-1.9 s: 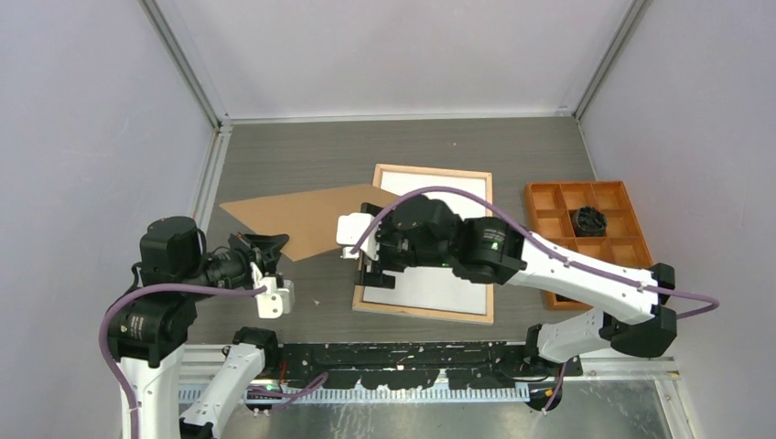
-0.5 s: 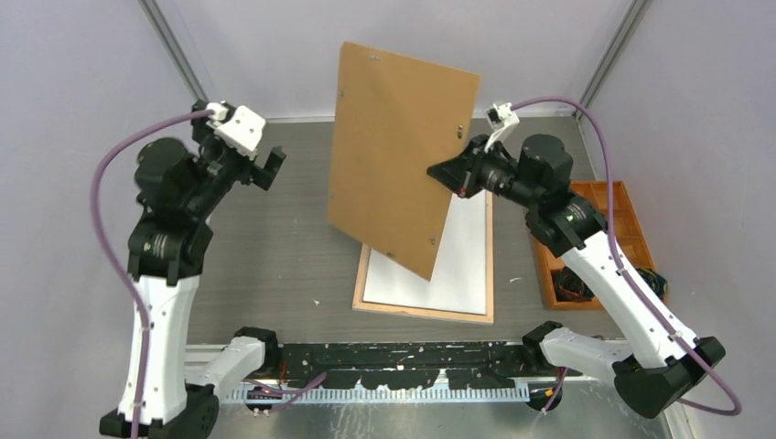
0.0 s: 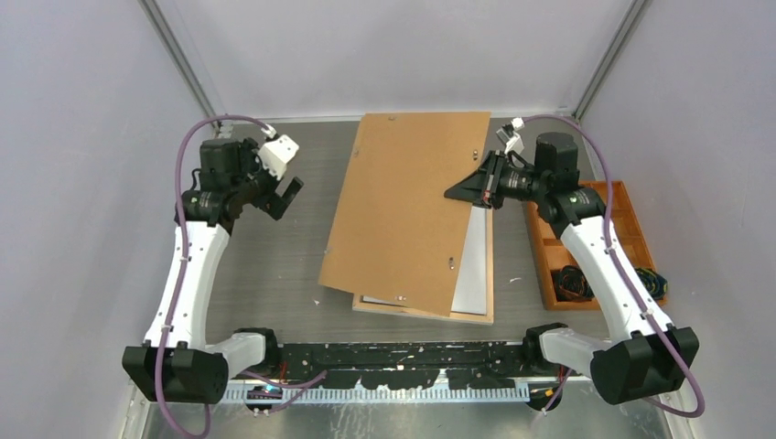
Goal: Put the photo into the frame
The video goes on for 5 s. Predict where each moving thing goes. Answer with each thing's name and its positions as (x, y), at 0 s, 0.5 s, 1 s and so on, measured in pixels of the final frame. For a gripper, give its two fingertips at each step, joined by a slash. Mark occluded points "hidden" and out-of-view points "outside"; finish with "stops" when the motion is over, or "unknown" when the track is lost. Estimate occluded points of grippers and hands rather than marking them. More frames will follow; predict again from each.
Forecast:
brown backing board: (406, 210) (430, 233) (430, 229) (429, 226) (429, 225) (427, 224) (427, 228) (427, 232) (427, 234) (428, 239) (428, 241)
robot's left gripper: (261, 172)/(292, 198) (306, 203)/(325, 231) (313, 202)/(331, 230) (314, 207)/(331, 235) (314, 208)/(331, 236) (317, 210)/(333, 238) (335, 229)/(348, 257) (339, 229)/(352, 257) (338, 230)/(351, 258) (338, 230)/(351, 258) (332, 227)/(347, 254)
robot's right gripper: (448, 193)/(448, 193) (466, 211)/(466, 212) (463, 204)/(464, 204) (461, 202)/(461, 202) (459, 199)/(459, 199) (458, 197)/(458, 197) (457, 201)/(457, 202) (459, 212)/(470, 220) (461, 212)/(472, 219) (458, 209)/(485, 224) (469, 199)/(500, 213)

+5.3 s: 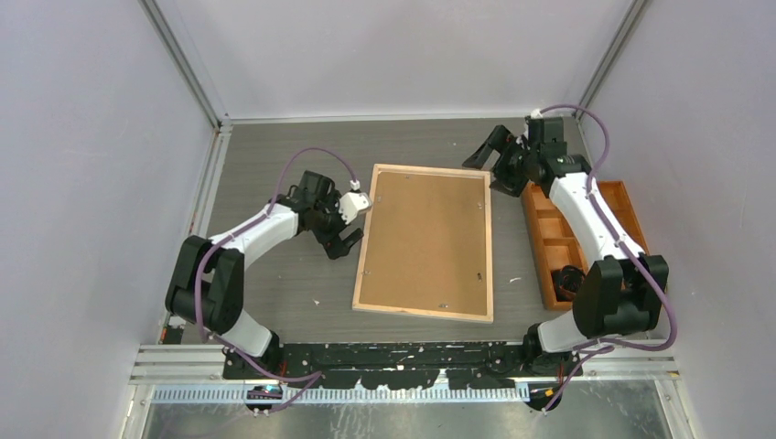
robot's left gripper: (332, 226)/(348, 253) (340, 223)/(358, 241) stops
robot's right gripper: (464, 166)/(489, 185) (366, 242)/(370, 241) (352, 261)/(356, 260) (355, 264)/(359, 263) (357, 268)/(359, 267) (359, 268)/(360, 268) (358, 268)/(358, 268) (359, 269)/(359, 269) (361, 271)/(361, 271) (366, 274)/(366, 274) (364, 271)/(369, 270)

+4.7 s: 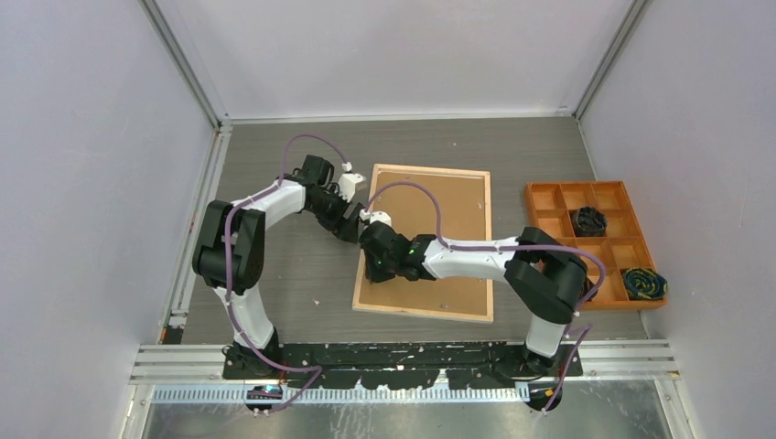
robot's left gripper: (341, 227)/(357, 240) (340, 225)/(357, 240) (338, 224)/(355, 241) (337, 227)/(353, 244) (342, 238)/(357, 255) (343, 244)/(358, 261) (345, 247)/(359, 263) (350, 249)/(362, 263) stops
robot's right gripper: (368, 275)/(368, 274) (368, 277)/(371, 277) (371, 289)/(373, 288) (374, 290)/(377, 290) (380, 317)/(382, 316) (378, 308)/(379, 307) (378, 308)/(380, 307) (377, 306)/(378, 305) stops

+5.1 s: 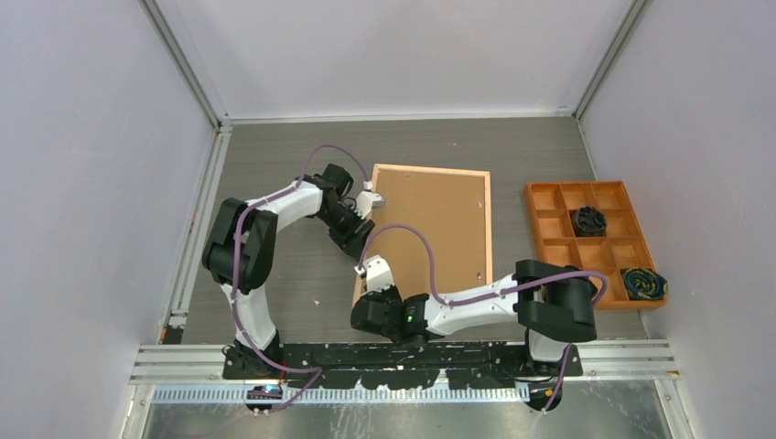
robot's left gripper: (354, 250)/(362, 259) (354, 250)/(362, 259) (355, 248)/(364, 254) (359, 251)/(364, 254) (360, 252)/(364, 254) (360, 252)/(364, 254) (360, 252)/(363, 254) (357, 229)/(360, 230) (364, 219)/(367, 219) stops
robot's right gripper: (379, 298)/(380, 298) (379, 292)/(382, 291) (378, 272)/(388, 272) (372, 273)/(379, 274) (366, 273)/(372, 273) (363, 273)/(368, 273) (363, 271)/(367, 271) (388, 233)/(396, 235) (391, 199)/(399, 203) (382, 196)/(388, 199) (378, 196)/(384, 199)

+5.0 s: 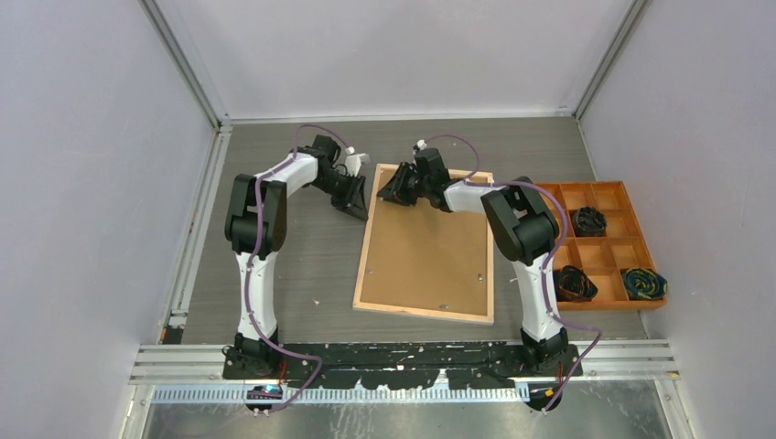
brown backing board: (429, 241) (429, 241) (429, 241) (429, 241) (424, 239) (392, 229) stops
wooden picture frame: (429, 241) (429, 241) (429, 241) (429, 241) (424, 239) (392, 229) stops
robot's left gripper: (364, 218)/(368, 218) (364, 218)/(367, 219) (359, 219)/(364, 220) (345, 242)/(354, 249) (350, 254)/(358, 264) (362, 287)/(370, 305) (320, 203)/(336, 222) (285, 208)/(294, 211) (300, 226)/(306, 232) (303, 254)/(308, 260) (310, 243)/(314, 244)
robot's right gripper: (378, 196)/(383, 199) (375, 194)/(379, 197) (382, 187)/(396, 197) (486, 174)/(509, 196) (459, 177)/(481, 199) (369, 152)/(394, 166) (439, 160)/(466, 178) (453, 241)/(479, 262) (454, 219)/(475, 243) (460, 186)/(484, 206) (370, 220)/(391, 228)

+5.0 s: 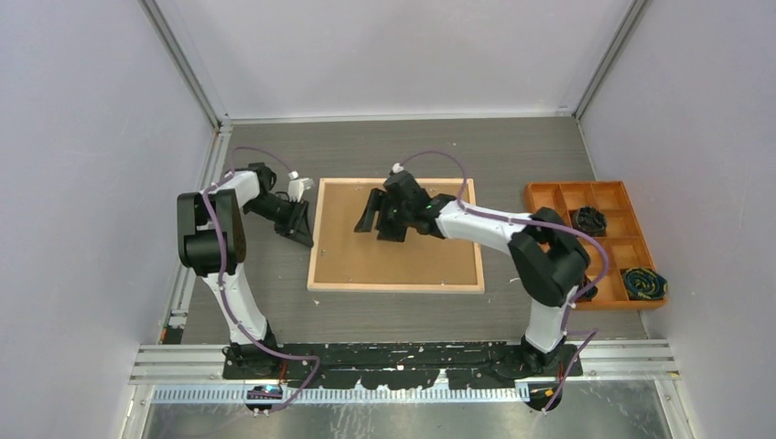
robot's left gripper: (311, 243)/(314, 244) (312, 243)/(314, 244) (312, 244)/(314, 244) (313, 244)/(314, 244) (313, 244)/(314, 244) (312, 243)/(313, 243) (312, 243)/(313, 243) (312, 243)/(313, 243) (312, 243)/(313, 244) (311, 243)/(312, 244) (307, 258)/(308, 259)
robot's right gripper: (358, 228)/(379, 235) (321, 242)/(330, 246) (318, 248)/(327, 251) (317, 248)/(325, 251) (316, 249)/(324, 251) (316, 248)/(323, 251) (318, 250)/(325, 254) (314, 249)/(321, 253) (315, 246)/(320, 251) (323, 241)/(330, 248) (448, 170)/(469, 193)

